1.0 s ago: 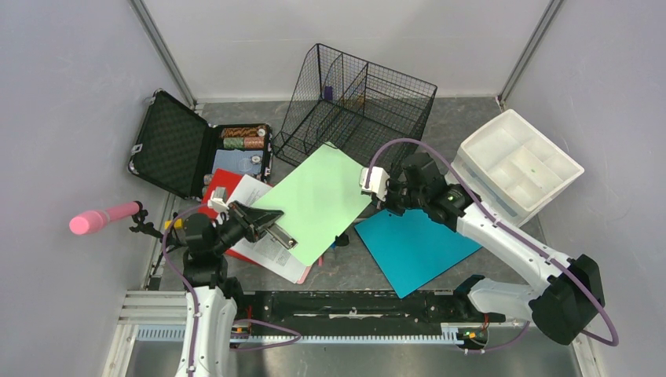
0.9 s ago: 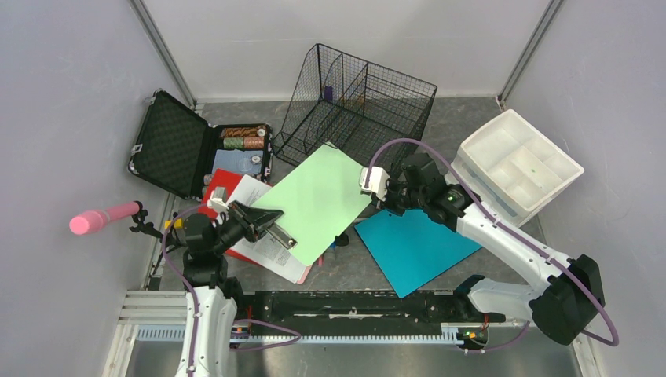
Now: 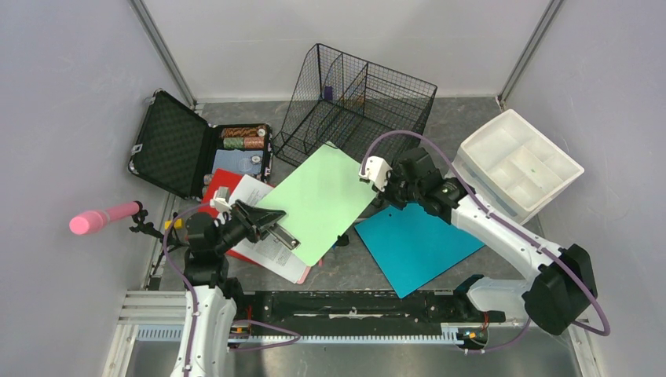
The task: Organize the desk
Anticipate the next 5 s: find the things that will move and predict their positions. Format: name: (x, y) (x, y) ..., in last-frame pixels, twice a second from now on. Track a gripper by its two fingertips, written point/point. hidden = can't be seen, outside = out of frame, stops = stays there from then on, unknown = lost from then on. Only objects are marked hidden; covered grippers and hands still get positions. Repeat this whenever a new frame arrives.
robot's left gripper: (283, 216)/(284, 212) (284, 214)/(284, 213) (283, 211)/(283, 210) (282, 209)/(282, 207) (282, 213)/(282, 205) (283, 212)/(283, 210) (283, 212)/(283, 211) (280, 208)/(281, 207) (280, 205)/(280, 204) (277, 199)/(277, 197) (276, 197)/(276, 196)
robot's right gripper: (379, 194)/(379, 194) (380, 193)/(380, 193) (383, 190)/(383, 190) (381, 194)/(381, 194) (379, 192)/(379, 192) (380, 185)/(380, 185) (384, 181)/(384, 181) (390, 177)/(391, 175) (394, 176)/(400, 168) (397, 167)/(406, 156) (386, 184)/(388, 180)

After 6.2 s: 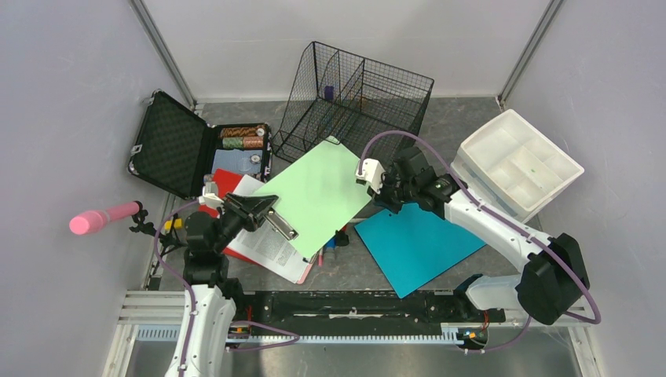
robot's left gripper: (275, 198)/(275, 196) (275, 200)/(275, 197) (276, 204)/(276, 204) (276, 205)/(276, 205) (277, 208)/(277, 208) (278, 210)/(278, 210) (278, 210)/(278, 210) (278, 207)/(278, 207) (276, 204)/(276, 204) (274, 196)/(274, 196) (273, 194)/(273, 194)
robot's right gripper: (373, 202)/(373, 202) (377, 197)/(377, 197) (378, 195)/(378, 195) (379, 193)/(379, 193) (379, 192)/(379, 192) (385, 184)/(385, 184) (391, 168)/(391, 168) (390, 168)/(390, 168) (394, 174)/(403, 162) (396, 152)/(408, 141) (393, 148)/(401, 143)

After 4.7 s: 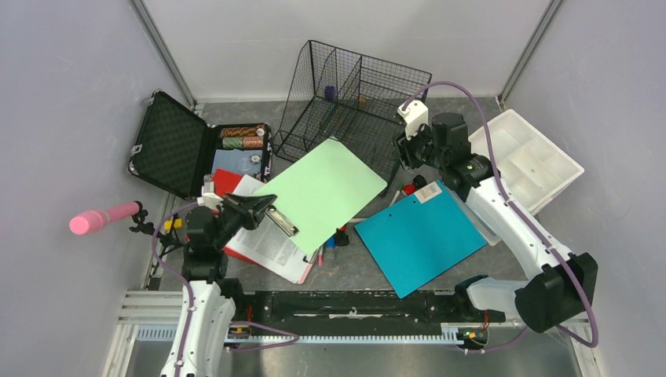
light green clipboard: (319, 193) (316, 192) (313, 192) (310, 191) stops
robot's left gripper: (273, 195)/(273, 195) (271, 193)/(271, 193) (265, 185)/(265, 185) (258, 185)/(258, 185) (256, 188)/(256, 188) (256, 186)/(256, 186) (256, 182)/(256, 182) stops
robot's right gripper: (394, 151)/(406, 142) (393, 149)/(400, 144) (390, 155)/(397, 151) (385, 165)/(385, 165) (379, 173)/(379, 173) (375, 180)/(375, 180) (383, 171)/(386, 168) (374, 177)/(376, 175) (371, 166)/(382, 154) (395, 112)/(420, 97) (398, 101)/(419, 89)

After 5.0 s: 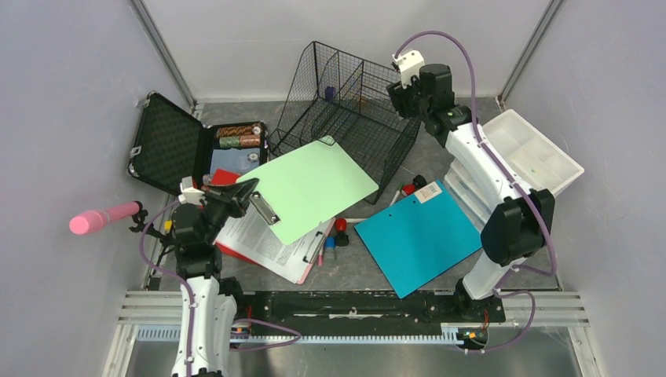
robot's left gripper: (255, 178)/(255, 178) (256, 178)/(256, 178) (256, 177)/(256, 177) (257, 178)/(257, 178) (258, 179)/(258, 179) (258, 185)/(258, 185) (258, 191)/(258, 191) stops
robot's right gripper: (399, 102)/(419, 91) (408, 107)/(425, 98) (408, 113)/(425, 104) (408, 119)/(423, 112) (409, 128)/(421, 122) (401, 138)/(415, 130) (393, 160)/(409, 135) (373, 224)/(373, 196) (368, 223)/(365, 202) (363, 209)/(363, 201) (361, 199)/(361, 199)

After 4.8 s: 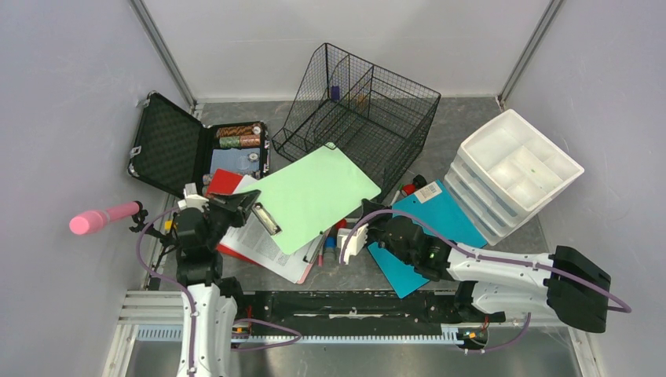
robot's left gripper: (258, 191)/(258, 191) (258, 199)/(258, 199) (260, 205)/(260, 205) (261, 208)/(261, 208) (259, 204)/(259, 204) (257, 193)/(257, 193) (258, 193)/(258, 193) (262, 196)/(262, 196) (264, 202)/(264, 202) stops
robot's right gripper: (362, 200)/(362, 200) (361, 199)/(361, 199) (361, 198)/(361, 198) (361, 197)/(361, 197) (360, 190)/(360, 190) (360, 188)/(360, 188) (358, 186)/(358, 186) (359, 186)/(359, 186) (362, 185)/(362, 185) stops

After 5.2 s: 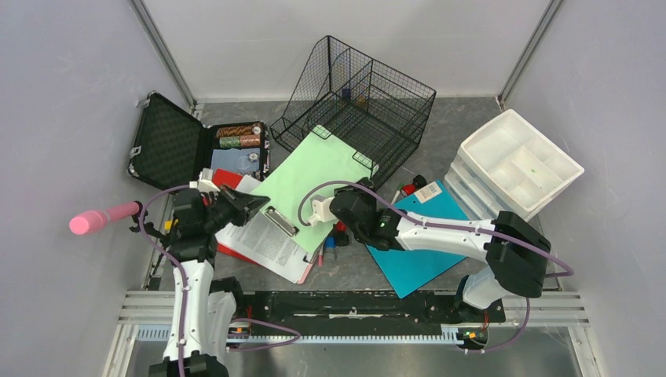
light green clipboard: (312, 187) (316, 183) (317, 179) (317, 175) (320, 170) (327, 166) (335, 164) (345, 163) (352, 160) (358, 154) (364, 148)
robot's left gripper: (268, 199)/(268, 199) (273, 194)/(273, 194) (273, 192)/(273, 192) (272, 183)/(272, 183) (276, 171)/(276, 171) (284, 173)/(284, 173) (292, 172)/(292, 172) (303, 172)/(303, 172) (305, 173)/(305, 173) (310, 169)/(310, 169) (323, 155)/(323, 155)
robot's right gripper: (363, 188)/(363, 178) (364, 188)/(365, 169) (379, 180)/(384, 155) (389, 157)/(401, 132) (393, 144)/(408, 120) (392, 143)/(407, 120) (398, 137)/(415, 114) (402, 124)/(423, 108) (399, 123)/(420, 116) (408, 118)/(418, 116) (409, 117)/(417, 115)

